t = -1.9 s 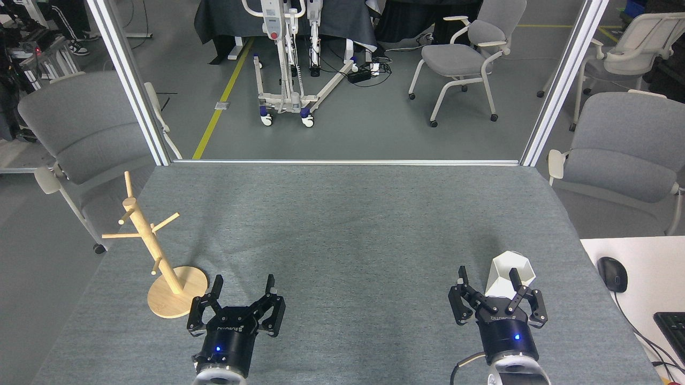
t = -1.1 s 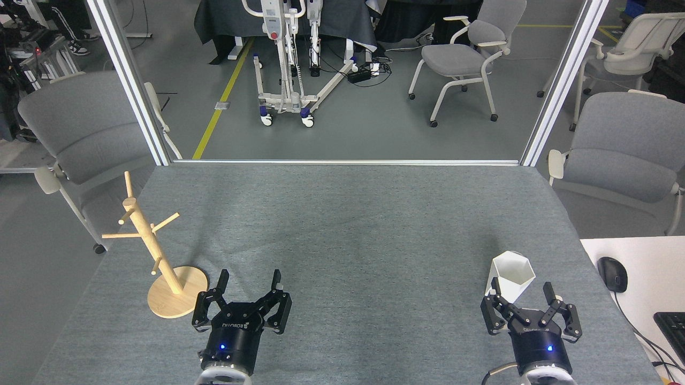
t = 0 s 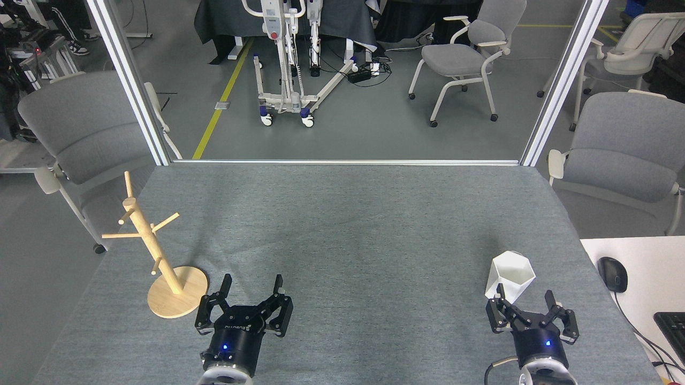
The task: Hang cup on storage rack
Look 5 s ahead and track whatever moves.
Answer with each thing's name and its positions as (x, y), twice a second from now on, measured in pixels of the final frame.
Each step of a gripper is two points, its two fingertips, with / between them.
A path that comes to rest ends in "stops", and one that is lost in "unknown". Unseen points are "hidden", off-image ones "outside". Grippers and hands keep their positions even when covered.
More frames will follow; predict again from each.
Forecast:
white hexagonal cup: (510, 278) (510, 278) (510, 276) (506, 276) (506, 276) (506, 275) (506, 275) (506, 275) (505, 274) (508, 261) (503, 235)
robot's left gripper: (224, 273)/(271, 271) (226, 273)/(272, 272) (228, 276)/(274, 274) (230, 275)/(276, 274) (231, 276)/(276, 275) (232, 275)/(276, 274) (232, 273)/(277, 272) (230, 275)/(275, 274) (229, 275)/(274, 274) (229, 274)/(274, 273) (256, 270)/(301, 277)
robot's right gripper: (545, 293)/(500, 289) (543, 285)/(499, 280) (539, 280)/(497, 275) (531, 278)/(489, 273) (527, 282)/(485, 275) (524, 276)/(483, 268) (523, 268)/(482, 260) (524, 273)/(484, 265) (525, 267)/(487, 260) (506, 259)/(487, 257) (524, 219)/(505, 218)

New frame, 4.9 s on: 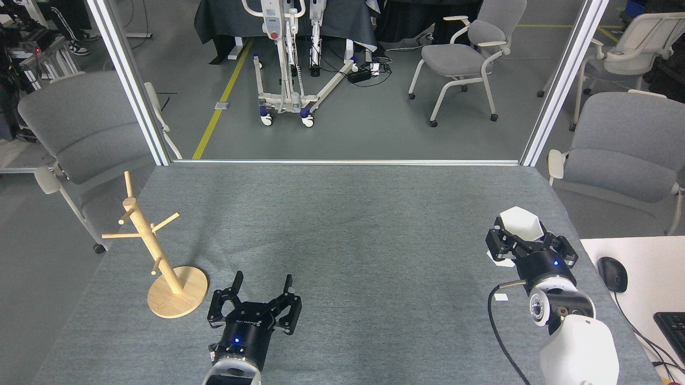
white hexagonal cup: (515, 236) (462, 230) (416, 230) (388, 240) (379, 246) (370, 255) (318, 295) (186, 332) (86, 308) (71, 263) (91, 259)
robot's left gripper: (236, 270)/(282, 272) (334, 276)/(375, 304) (368, 248)/(406, 278) (364, 235)/(402, 261) (384, 245)/(384, 245) (380, 252)/(380, 252) (327, 295)/(327, 295) (187, 327)/(187, 327) (86, 298)/(86, 298) (67, 254)/(67, 254) (85, 252)/(85, 252)
robot's right gripper: (524, 223)/(506, 222) (490, 208)/(471, 205) (416, 223)/(395, 219) (395, 231)/(375, 227) (387, 244)/(358, 238) (392, 237)/(341, 231) (427, 198)/(374, 191) (531, 258)/(483, 258) (538, 267)/(491, 269) (538, 261)/(490, 262) (536, 248)/(489, 249)

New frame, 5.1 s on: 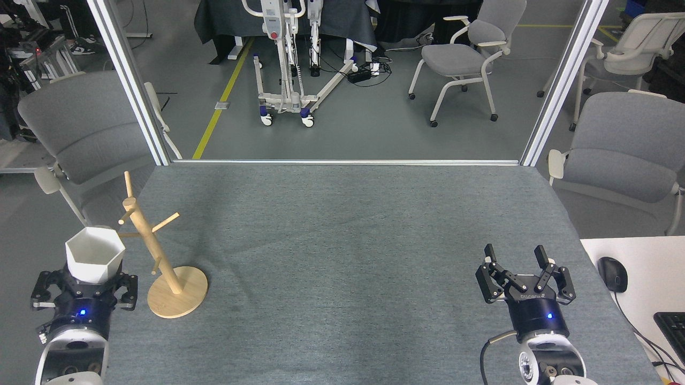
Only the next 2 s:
white hexagonal cup: (96, 259) (114, 259) (127, 258) (131, 261) (126, 265)
robot's left gripper: (89, 253)/(89, 253) (99, 252)/(114, 253) (94, 268)/(143, 272) (138, 288)/(185, 291) (205, 269)/(248, 271)

